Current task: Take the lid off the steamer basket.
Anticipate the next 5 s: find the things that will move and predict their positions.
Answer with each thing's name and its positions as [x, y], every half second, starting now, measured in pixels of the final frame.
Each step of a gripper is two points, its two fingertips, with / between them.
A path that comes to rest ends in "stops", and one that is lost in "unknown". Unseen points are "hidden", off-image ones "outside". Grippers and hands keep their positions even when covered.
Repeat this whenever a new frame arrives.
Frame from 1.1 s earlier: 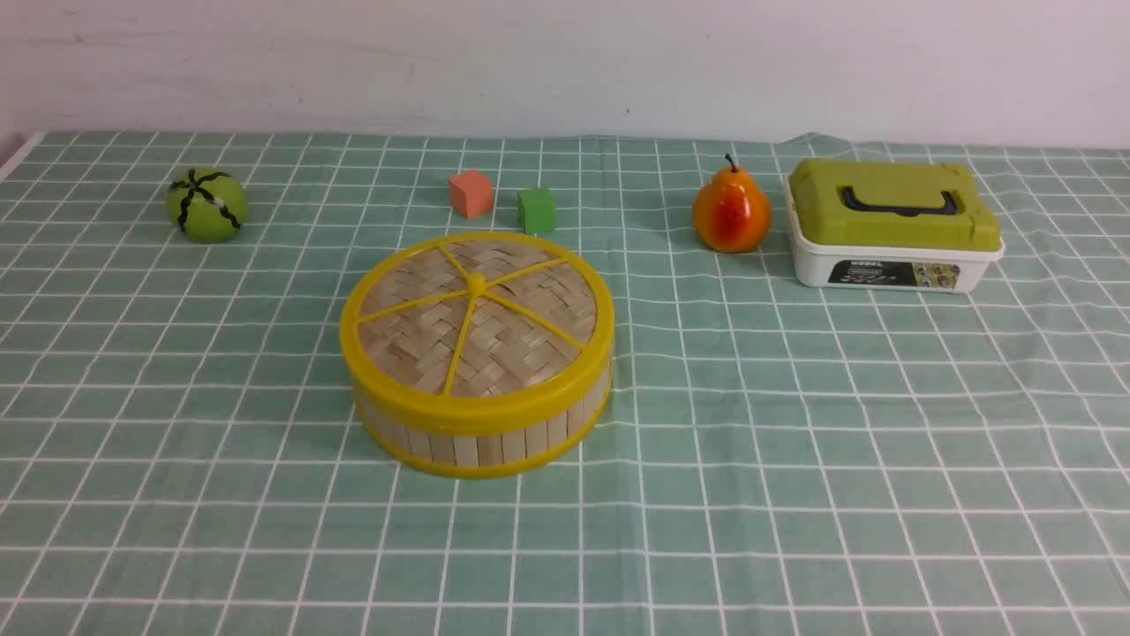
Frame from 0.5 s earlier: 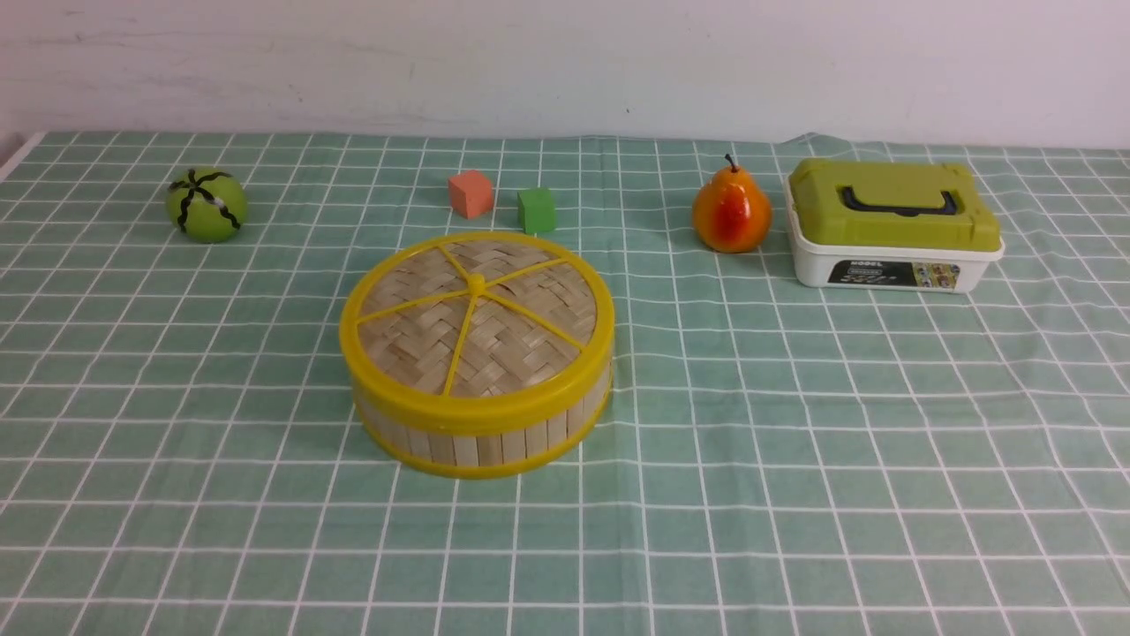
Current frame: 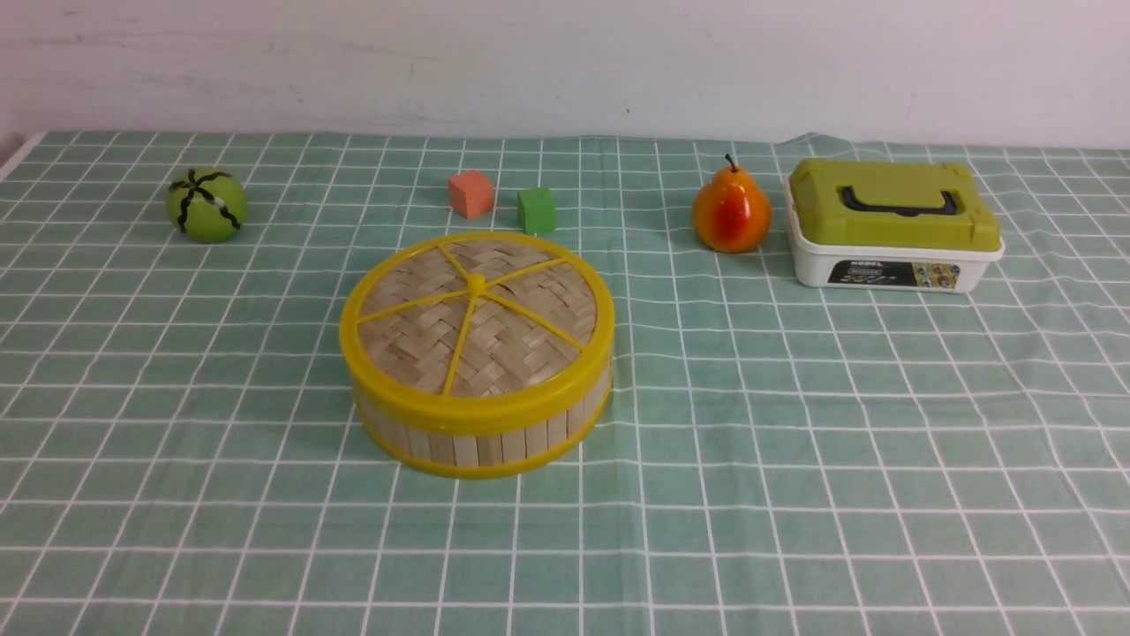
yellow-rimmed woven steamer lid: [477, 329] [477, 329] [477, 329] [477, 329] [477, 329] [477, 329] [477, 329] [477, 329] [477, 329] [477, 329] [396, 165]
robot's left gripper: outside outside outside outside [240, 352]/[240, 352] [433, 235]/[433, 235] [454, 242]/[493, 240] [449, 283]/[488, 283] [451, 289]/[490, 289] [467, 288]/[482, 288] [380, 114]/[398, 114]

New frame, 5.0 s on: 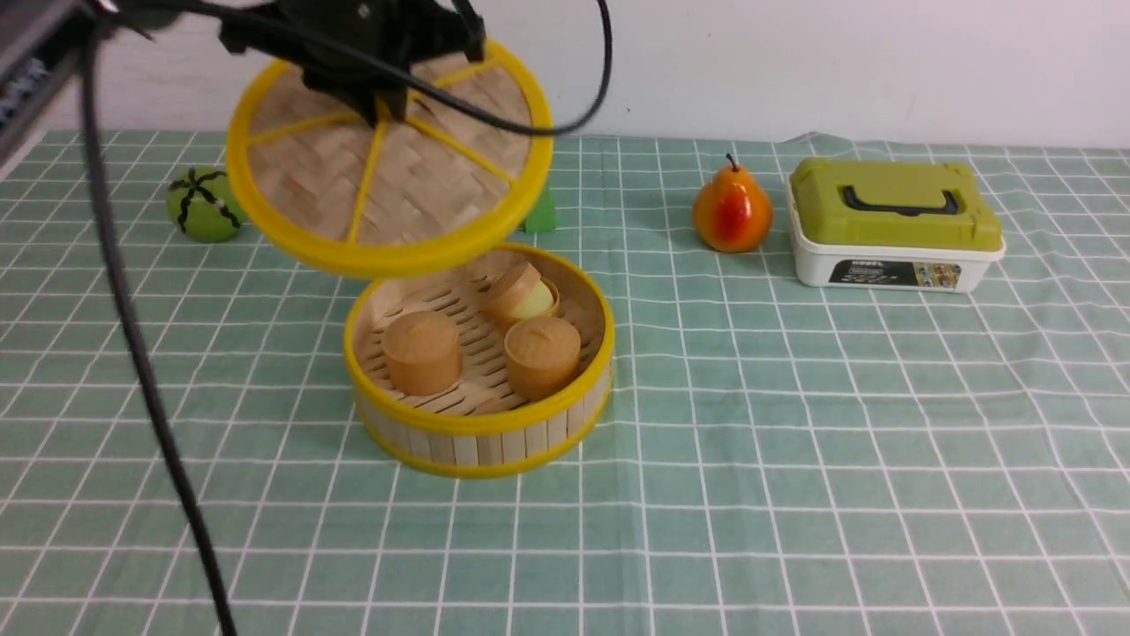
yellow-rimmed woven steamer lid: [390, 154] [180, 310] [187, 456] [201, 472] stops
robot's left gripper: [368, 96]/[386, 96] [102, 354]/[124, 352] [183, 420]/[202, 418] [191, 419]/[212, 417] [162, 287]/[209, 281] [30, 273]/[30, 273] outside outside outside outside outside

